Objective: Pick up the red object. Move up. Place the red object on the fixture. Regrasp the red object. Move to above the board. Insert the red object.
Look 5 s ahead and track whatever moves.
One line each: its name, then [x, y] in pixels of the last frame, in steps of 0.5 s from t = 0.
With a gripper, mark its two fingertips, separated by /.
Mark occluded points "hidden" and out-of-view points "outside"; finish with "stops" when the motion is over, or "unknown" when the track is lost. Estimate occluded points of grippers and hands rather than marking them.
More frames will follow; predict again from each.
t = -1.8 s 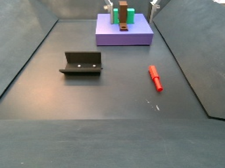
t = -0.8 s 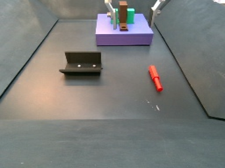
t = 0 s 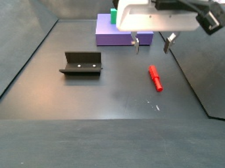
red peg: [155, 78] [155, 78] [155, 78] [156, 77] [156, 77] [155, 77] [155, 75] [155, 63] [137, 41] [122, 28] [112, 26]
gripper: [136, 53]/[163, 53] [137, 64]/[162, 65] [138, 71]/[162, 72] [145, 71]/[156, 72] [147, 71]/[158, 72] [146, 71]/[157, 71] [145, 69]/[156, 70] [145, 57]/[157, 57] [128, 34]/[142, 35] [115, 18]/[128, 21] [105, 15]/[119, 18]

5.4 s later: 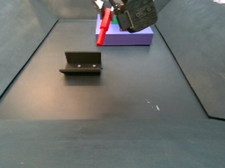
red peg: [104, 26] [98, 36] [90, 44] [83, 50] [80, 54] stops
gripper: [100, 16]/[113, 19] [93, 25]/[105, 27] [84, 37]/[96, 38] [78, 42]/[90, 44] [75, 44]/[86, 46] [71, 44]/[91, 47] [64, 34]/[90, 38] [54, 36]/[80, 38] [51, 33]/[78, 37] [56, 31]/[83, 37] [62, 41]/[87, 46]

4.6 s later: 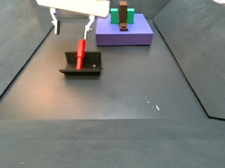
red peg: [81, 54] [81, 54] [79, 54] [77, 54] [76, 54] [75, 53] [75, 52] [74, 52] hidden hidden hidden
gripper: [57, 34]/[84, 39] [63, 43]/[89, 48] [65, 43]/[90, 47] [64, 45]/[89, 50] [69, 46]/[84, 49] [71, 45]/[82, 47] [69, 45]/[80, 47] [69, 43]/[80, 45] outside/[72, 1] outside outside

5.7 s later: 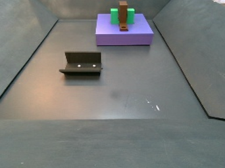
red peg: hidden hidden [122, 0] [123, 4] [124, 8] [124, 11] [124, 14] [124, 16] [124, 19] [123, 21] [123, 21]
gripper: outside outside outside outside outside [119, 4]/[129, 4] [119, 7]/[128, 6] [118, 9]/[128, 9] [118, 13]/[127, 12] [117, 15]/[126, 14] [117, 15]/[126, 15]

